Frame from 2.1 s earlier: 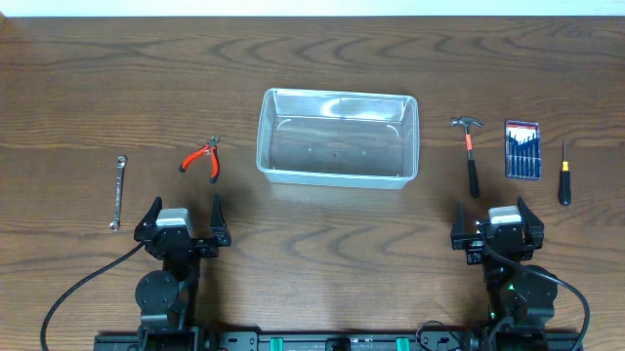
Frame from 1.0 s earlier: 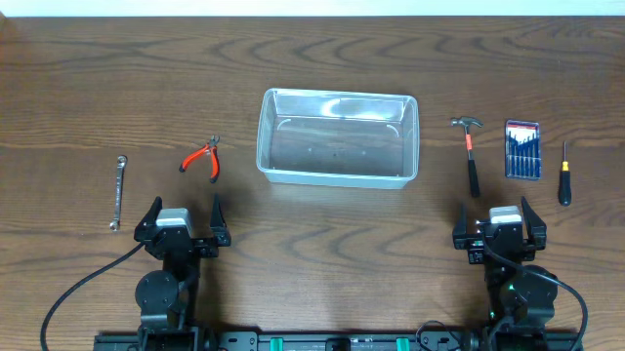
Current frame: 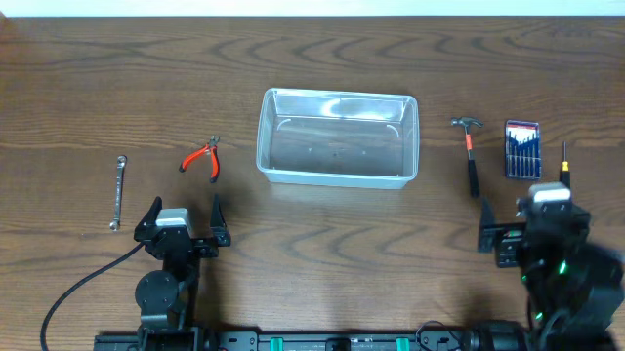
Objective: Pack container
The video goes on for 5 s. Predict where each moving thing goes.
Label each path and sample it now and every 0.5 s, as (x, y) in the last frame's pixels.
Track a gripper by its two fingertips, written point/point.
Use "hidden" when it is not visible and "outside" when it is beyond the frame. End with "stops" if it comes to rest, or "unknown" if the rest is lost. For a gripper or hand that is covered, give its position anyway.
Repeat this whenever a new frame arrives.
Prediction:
robot's right gripper: (486, 197)/(550, 192) (462, 186)/(519, 181) (505, 132)/(566, 143) (552, 129)/(613, 144) (520, 113)/(571, 124) (499, 110)/(551, 110) (522, 144)/(574, 153) (574, 153)/outside (585, 151)/outside (565, 159)/(615, 163) (551, 170)/(598, 175)

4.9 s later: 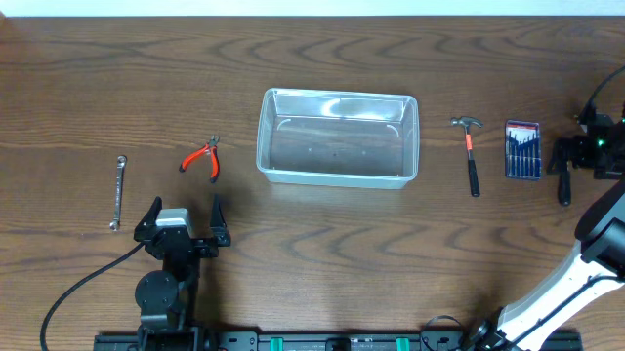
robot's right gripper: (551, 170)/(597, 176) (555, 171)/(602, 176) (553, 175)/(599, 181) (553, 176)/(600, 182) (547, 181)/(592, 188) (547, 178)/(592, 185) (551, 178)/(582, 183) (559, 179)/(574, 182) (561, 178)/(572, 180) stops

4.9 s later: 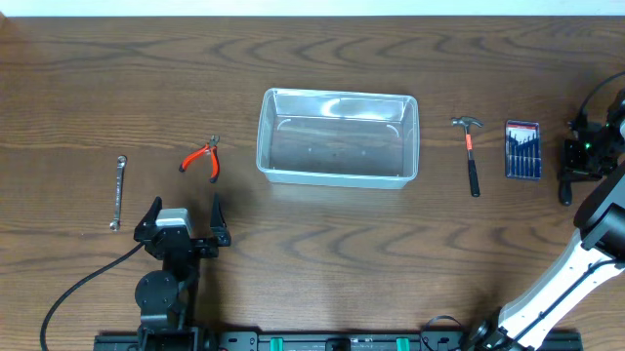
black and yellow screwdriver: (565, 175) (567, 170) (575, 103) (480, 100) (385, 98) (344, 109) (340, 130) (338, 148) (339, 161) (339, 172) (338, 174)
robot's right gripper: (563, 178)/(569, 179) (566, 170)/(571, 171) (566, 96)/(572, 95) (429, 54)/(434, 50) (353, 90)/(356, 84) (347, 125)/(349, 120) (344, 145)/(346, 140) (339, 153)/(340, 149) (342, 167)/(343, 163) (338, 180)/(349, 156) (331, 161)/(346, 131)

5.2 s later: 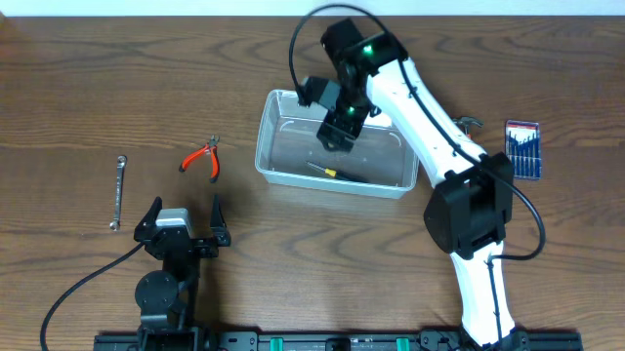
robot's right gripper: (328, 145)/(344, 112) (370, 88)/(405, 51) (481, 41)/(545, 18) (535, 93)/(599, 90) (541, 106)/(597, 111) (520, 119)/(568, 125) (517, 127)/(565, 132) (506, 134)/(550, 137) (503, 139)/(546, 142) (503, 139)/(546, 143) (505, 142)/(549, 146)

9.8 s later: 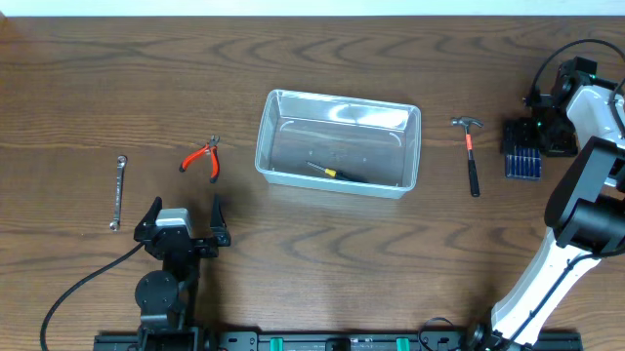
blue precision screwdriver set: (522, 150) (522, 150) (522, 150) (522, 150) (522, 150) (522, 150) (525, 145) (530, 116) (497, 65) (409, 81) (357, 107)
robot's right gripper: (503, 150)/(546, 154) (502, 149)/(545, 153) (501, 148)/(545, 152) (500, 150)/(543, 154) (499, 151)/(542, 154) (506, 150)/(535, 153) (506, 152)/(536, 155) (521, 114)/(552, 117) (473, 65)/(505, 59) (381, 93)/(403, 71) (337, 120)/(352, 94)

